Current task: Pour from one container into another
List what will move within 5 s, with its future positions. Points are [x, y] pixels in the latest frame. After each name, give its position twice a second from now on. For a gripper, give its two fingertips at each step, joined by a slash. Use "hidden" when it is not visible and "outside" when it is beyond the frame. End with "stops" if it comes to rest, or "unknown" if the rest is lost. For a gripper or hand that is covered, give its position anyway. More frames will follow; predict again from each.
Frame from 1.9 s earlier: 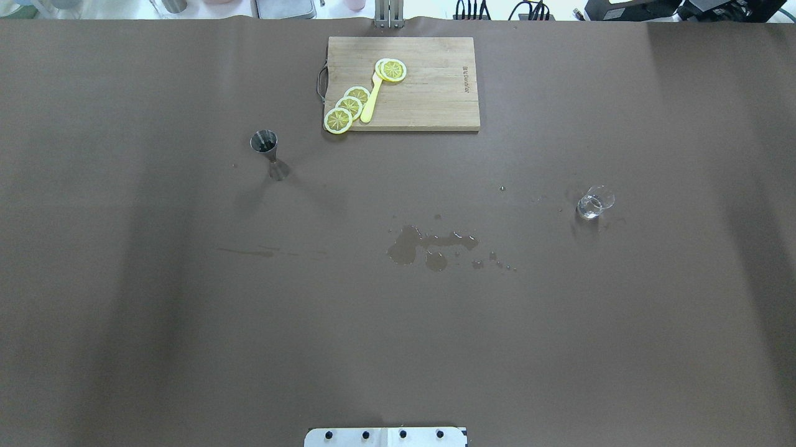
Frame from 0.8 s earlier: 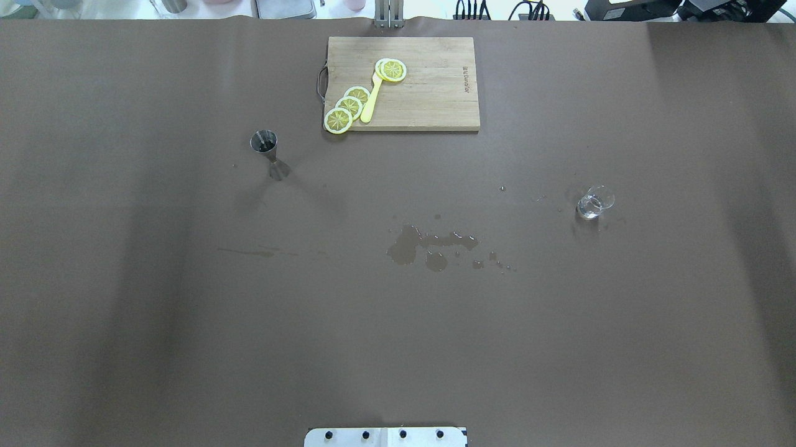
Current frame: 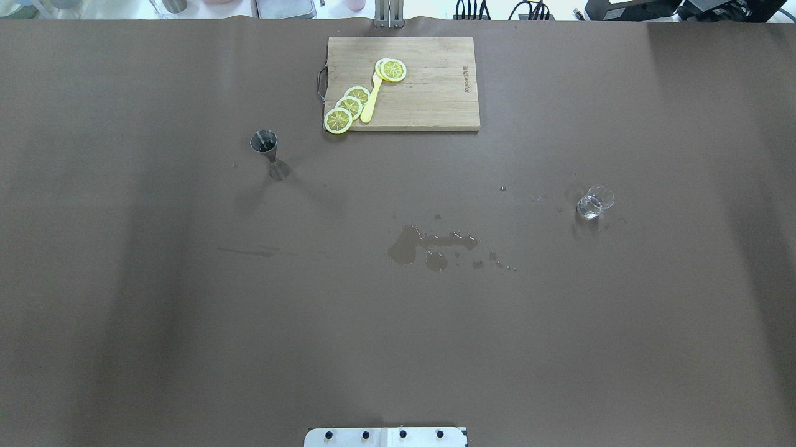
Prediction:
robot's left gripper: outside outside outside outside outside outside outside outside outside outside outside/[40, 109]
robot's right gripper: outside outside outside outside outside outside outside outside [777, 194]/outside [736, 197]/[751, 162] [724, 206]/[725, 162]

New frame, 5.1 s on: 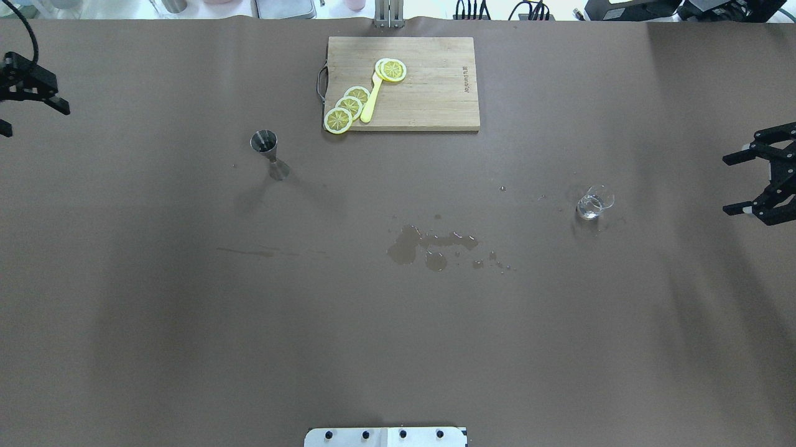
robot's left gripper: [10, 130]/[63, 110] [116, 149]/[163, 127] [170, 161]/[219, 146] [214, 180]/[263, 170] [240, 195]/[288, 188] [253, 192]/[298, 185] [254, 190]/[297, 183] [253, 182]/[295, 176] [248, 176]/[291, 169] [251, 170]/[293, 163] [247, 160]/[288, 153]
robot's right gripper: [722, 206]/[721, 161] [708, 208]/[702, 162] [698, 217]/[685, 174] [670, 229]/[655, 189] [644, 227]/[632, 188] [627, 213]/[619, 174] [620, 219]/[613, 180] [624, 227]/[616, 188] [621, 227]/[614, 188] [618, 228]/[610, 190] [608, 221]/[603, 182]

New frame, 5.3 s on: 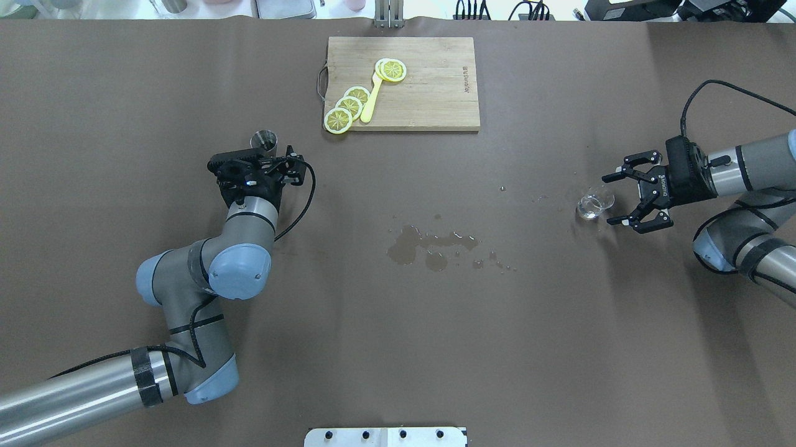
steel jigger: [271, 155] [271, 155] [271, 155] [271, 155] [271, 155] [271, 155] [272, 153] [275, 143] [278, 132] [287, 123] [310, 123]
small clear glass beaker: [595, 202] [595, 202] [595, 202] [595, 202] [595, 202] [595, 202] [594, 202] [594, 201] [593, 199] [595, 192] [594, 177]
robot's left gripper: [249, 155]/[290, 149] [249, 150]/[289, 144] [245, 149]/[285, 143] [251, 155]/[289, 150] [256, 155]/[288, 151] [258, 154]/[284, 150] [262, 152]/[283, 150] [273, 149]/[283, 148] [277, 136]/[288, 136] [289, 117]/[300, 119] [325, 127]/[335, 132]
robot's right gripper: [604, 219]/[600, 181] [595, 219]/[591, 182] [588, 219]/[585, 183] [585, 218]/[582, 186] [583, 216]/[581, 188] [583, 217]/[581, 190] [582, 219]/[581, 192] [582, 218]/[581, 194] [580, 214]/[579, 194] [579, 203]/[578, 183] [576, 191]/[574, 170]

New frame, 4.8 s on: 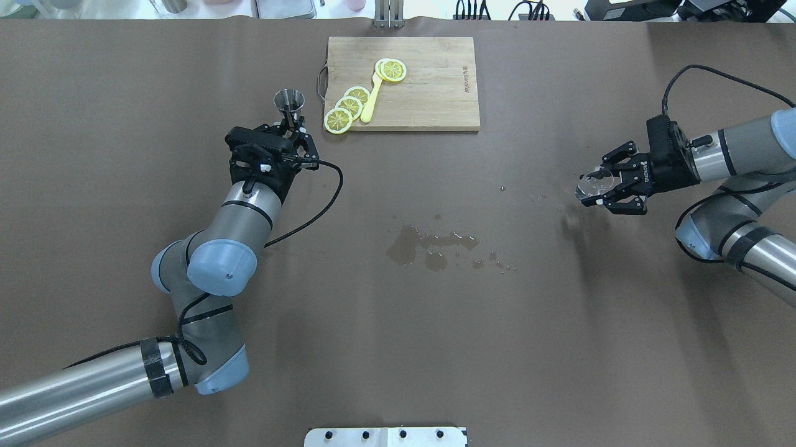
steel jigger: [295, 117] [342, 136] [359, 146] [365, 156] [373, 171] [381, 187] [390, 202] [393, 212] [395, 222] [397, 228] [398, 228]
small clear glass beaker: [596, 186] [589, 158] [578, 138] [566, 142] [547, 152] [528, 157] [508, 162] [515, 153] [525, 143] [532, 136] [532, 135]
robot's left gripper: [312, 123]/[322, 127] [346, 135]/[355, 141] [365, 144]/[373, 152] [369, 154]/[376, 162] [380, 169]/[387, 177] [386, 173]/[393, 182] [394, 198]/[400, 207] [400, 215]/[406, 225] [404, 223]/[410, 233] stops
robot's right gripper: [579, 196]/[577, 175] [570, 175]/[570, 154] [559, 144]/[562, 121] [551, 160]/[554, 135] [535, 162]/[537, 136] [503, 177]/[501, 150] [500, 184]/[494, 157] [521, 170]/[516, 143] [526, 163]/[521, 136] stops

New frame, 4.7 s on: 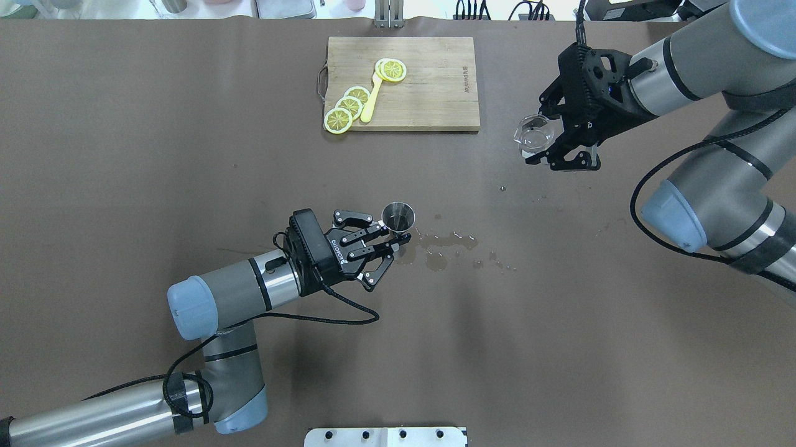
small clear glass beaker: [534, 135] [531, 135] [532, 135] [513, 142] [491, 146] [473, 152] [460, 165] [453, 173] [449, 182] [448, 189] [448, 195]
robot's right gripper: [526, 159]/[522, 131] [524, 158]/[520, 129] [527, 160]/[523, 130] [511, 167]/[508, 137] [495, 168]/[492, 139] [475, 174]/[473, 144] [465, 191]/[461, 161] [461, 201]/[455, 172] [462, 212]/[455, 183] [464, 215]/[458, 186] [464, 221]/[459, 192]

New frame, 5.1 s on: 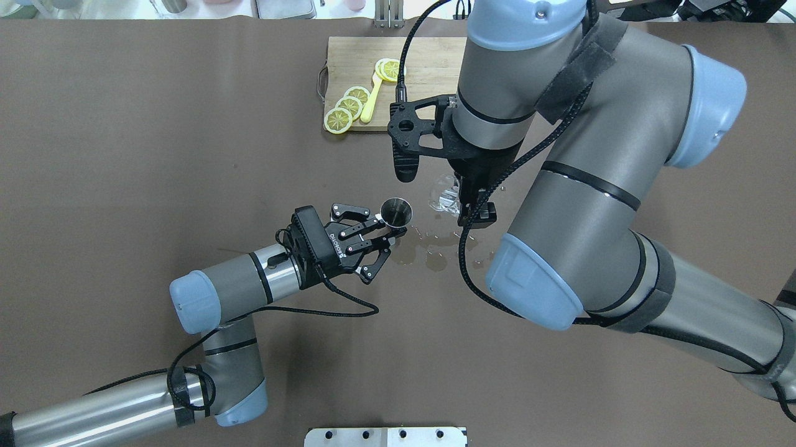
small clear glass beaker: [448, 196] [441, 195] [430, 195] [424, 194] [417, 196] [411, 198] hidden hidden hidden hidden hidden
robot's right gripper: [463, 221]/[458, 193] [453, 219]/[449, 191] [445, 218]/[443, 191] [448, 221]/[445, 194] [447, 228]/[442, 201] [450, 227]/[445, 200] [450, 228]/[444, 201] [453, 228]/[448, 201] [448, 223]/[444, 197] [443, 215]/[440, 190] [435, 208]/[432, 183]

